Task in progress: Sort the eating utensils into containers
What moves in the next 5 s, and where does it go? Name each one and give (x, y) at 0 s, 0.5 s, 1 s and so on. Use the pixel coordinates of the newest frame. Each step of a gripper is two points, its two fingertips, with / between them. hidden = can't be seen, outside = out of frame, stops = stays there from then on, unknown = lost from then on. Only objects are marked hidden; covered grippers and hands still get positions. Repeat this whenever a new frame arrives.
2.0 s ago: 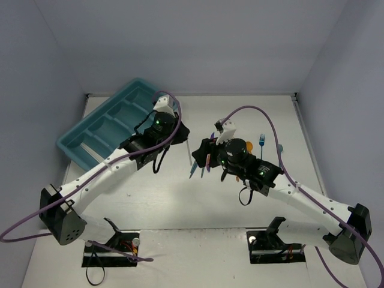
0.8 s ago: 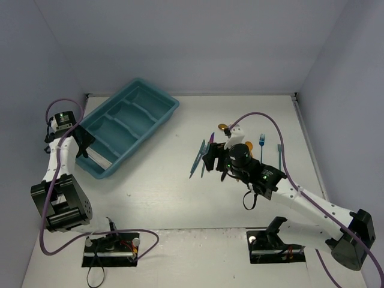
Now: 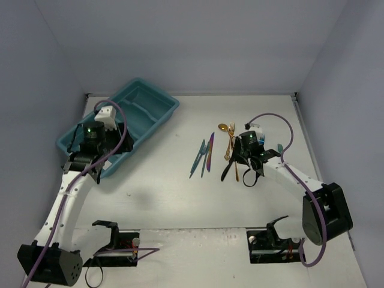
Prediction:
slim gold fork: (235, 160) (235, 160) (233, 157) (225, 153) (213, 149) (204, 146) (202, 147) (179, 140) (144, 134) (119, 137) (113, 138)
robot's left gripper: (119, 142)/(132, 141) (122, 147)/(135, 147) (122, 147)/(135, 147) (130, 146)/(142, 144) (172, 130)/(183, 129) (190, 128)/(202, 128) (195, 127)/(198, 127) (176, 120)/(178, 120) (104, 110)/(106, 109) (99, 121)/(102, 119) (92, 114)/(106, 107)
robot's right gripper: (233, 156)/(242, 158) (234, 166)/(241, 167) (233, 158)/(236, 159) (234, 151)/(236, 151) (211, 146)/(213, 145) (202, 148)/(204, 147) (200, 149)/(202, 148) (195, 150)/(207, 145) (206, 151)/(220, 147) (215, 152)/(229, 149) (230, 149)/(242, 150)

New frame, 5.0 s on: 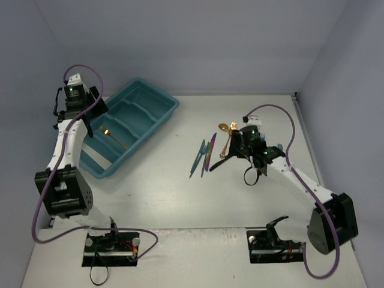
metallic blue fork: (262, 155) (262, 155) (262, 155) (262, 155) (261, 150) (251, 140) (212, 143) (197, 151) (195, 153) (139, 125) (112, 122)
robot's left gripper: (92, 114)/(106, 107) (112, 134)/(127, 130) (119, 147)/(135, 145) (121, 147)/(136, 145) (121, 147)/(136, 145) (139, 135)/(153, 134) (178, 120)/(192, 122) (188, 123)/(197, 125) (189, 127)/(190, 127) (131, 106)/(133, 106) (96, 103)/(97, 103)
robot's right gripper: (230, 149)/(242, 150) (227, 142)/(236, 144) (248, 143)/(256, 146) (261, 150)/(268, 153) (262, 151)/(264, 151) (250, 128)/(252, 129) (203, 143)/(205, 143) (193, 146)/(195, 145) (188, 147)/(200, 142) (211, 136)/(229, 134) (226, 142)/(245, 140)

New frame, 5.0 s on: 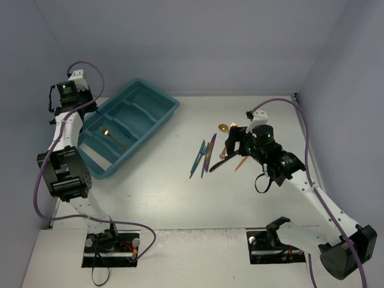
metallic blue fork: (112, 122) (115, 139) (115, 139) (115, 139) (115, 139) hidden (115, 139) stops
teal plastic fork: hidden hidden (280, 161) (279, 160) (275, 155) (241, 148) (211, 157) (205, 159) (204, 158) (187, 151) (97, 129)
robot's left gripper: (96, 103)/(97, 103) (95, 112)/(105, 110) (100, 103)/(117, 101) (124, 134)/(141, 135) (123, 133)/(140, 134) (144, 135)/(159, 137) (177, 131)/(192, 134) (184, 135)/(199, 135) (195, 139)/(202, 137) (193, 136)/(194, 135) (105, 112)/(106, 111)
robot's right gripper: (226, 142)/(245, 140) (247, 142)/(266, 145) (266, 151)/(283, 159) (275, 154)/(289, 161) (275, 150)/(277, 151) (240, 140)/(242, 140) (204, 148)/(207, 147) (198, 151)/(200, 150) (197, 150)/(199, 149) (192, 150)/(206, 144) (202, 156)/(219, 149)

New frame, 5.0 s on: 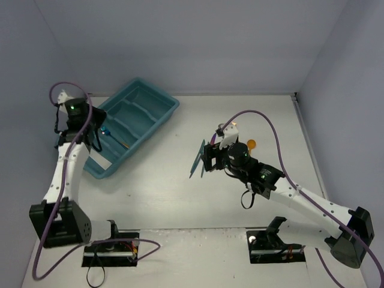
teal plastic fork: (97, 129) (101, 129) (108, 134) (112, 137) stops
teal plastic fork: (199, 159) (199, 159) (199, 159) (199, 159) (199, 159) (199, 159) (196, 159) (196, 161) (160, 131) (132, 123) (116, 136)
robot's left gripper: (105, 112)/(106, 111) (97, 120)/(99, 114) (92, 122)/(99, 108) (147, 139)/(162, 138) (199, 147)/(208, 152) (199, 157)/(206, 161) (199, 157)/(203, 159) (201, 158)/(202, 159) (179, 123)/(181, 124) (115, 121)/(116, 120) (105, 128)/(109, 124)
robot's right gripper: (202, 156)/(219, 149) (206, 158)/(224, 151) (212, 155)/(228, 153) (209, 153)/(220, 154) (241, 151)/(253, 155) (245, 157)/(257, 161) (245, 158)/(257, 162) (245, 159)/(257, 163) (247, 159)/(259, 163) (247, 159)/(259, 162) (246, 154)/(258, 157)

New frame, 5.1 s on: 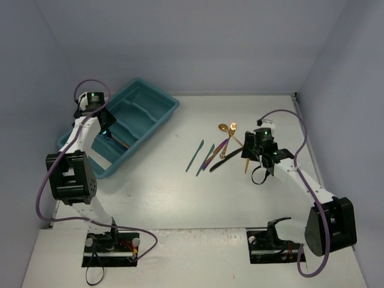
ornate gold fork: (229, 140) (229, 140) (229, 140) (229, 141) (230, 141) (230, 140) (229, 141) (229, 145) (230, 152) (228, 150) (223, 141)
gold spoon: (233, 137) (233, 137) (233, 137) (233, 137) (233, 137) (233, 137) (233, 138) (233, 139) (232, 147) (231, 145) (231, 141)
orange plastic spoon: (249, 156) (249, 156) (249, 156) (249, 156) (249, 156) (249, 156) (249, 156) (250, 156) (256, 156) (259, 157) (261, 157)
robot's left gripper: (105, 129)/(111, 123) (100, 129)/(114, 122) (115, 152)/(129, 149) stops
robot's right gripper: (245, 152)/(257, 154) (236, 142)/(245, 143) (231, 142)/(240, 142) (226, 140)/(234, 141) (229, 140)/(236, 142) (232, 141)/(237, 142) (227, 138)/(228, 139) (228, 145)/(229, 145) (230, 153)/(232, 154) (223, 151)/(225, 152) (222, 136)/(223, 136)

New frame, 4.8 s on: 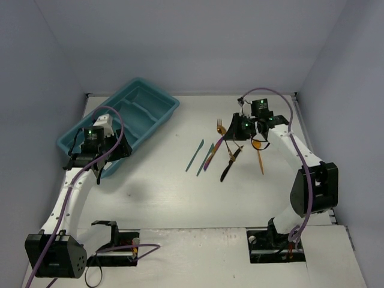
ornate gold fork: (226, 140) (219, 142) (200, 148) (197, 145) (200, 137) (198, 134) (175, 132) (123, 126) (110, 136) (113, 138) (113, 138)
gold spoon: (230, 139) (233, 145) stops
robot's left gripper: (117, 153)/(131, 149) (119, 152)/(132, 149) (160, 142)/(172, 140) (179, 137)/(192, 136) (183, 147)/(193, 145) (198, 151)/(206, 150) (197, 151)/(198, 150) (136, 135)/(137, 134) (115, 138)/(116, 137) (111, 140)/(117, 133) (116, 131)/(131, 126)
robot's right gripper: (224, 139)/(225, 139) (220, 139)/(221, 139) (198, 146)/(199, 146) (194, 143)/(195, 143) (198, 134)/(200, 134) (195, 131)/(197, 131) (191, 131)/(203, 131) (222, 124)/(238, 127) (231, 135)/(249, 138) (235, 137)/(253, 140) (256, 148)/(272, 155)

